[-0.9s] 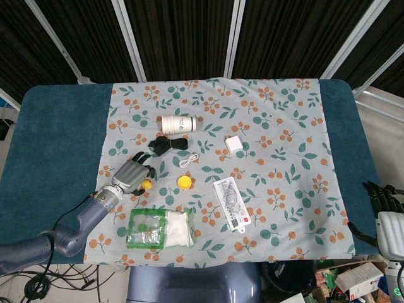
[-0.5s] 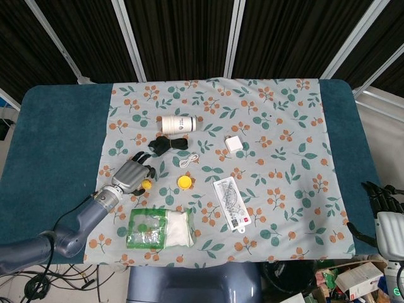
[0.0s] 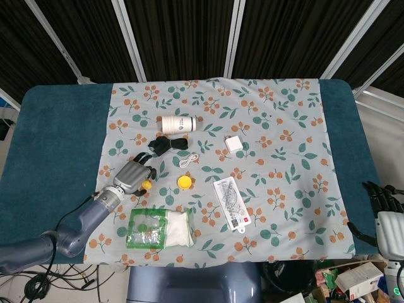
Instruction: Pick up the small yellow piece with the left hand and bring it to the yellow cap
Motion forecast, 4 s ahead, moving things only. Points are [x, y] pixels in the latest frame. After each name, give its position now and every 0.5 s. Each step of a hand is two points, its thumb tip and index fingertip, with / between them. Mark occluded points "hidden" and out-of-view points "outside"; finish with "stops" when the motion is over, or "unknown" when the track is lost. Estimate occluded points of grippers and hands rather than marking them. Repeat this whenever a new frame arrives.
small yellow piece: [146, 185] [145, 187] [146, 187] [158, 174] [180, 178] [183, 182] stops
left robot hand: [146, 191]/[153, 179] [146, 193]/[151, 182] [147, 193]/[150, 183] [158, 179]/[161, 170] [179, 183]/[183, 174] [183, 187]/[190, 175] [184, 193]/[206, 163] [163, 173]/[180, 136] [77, 193]/[74, 146]

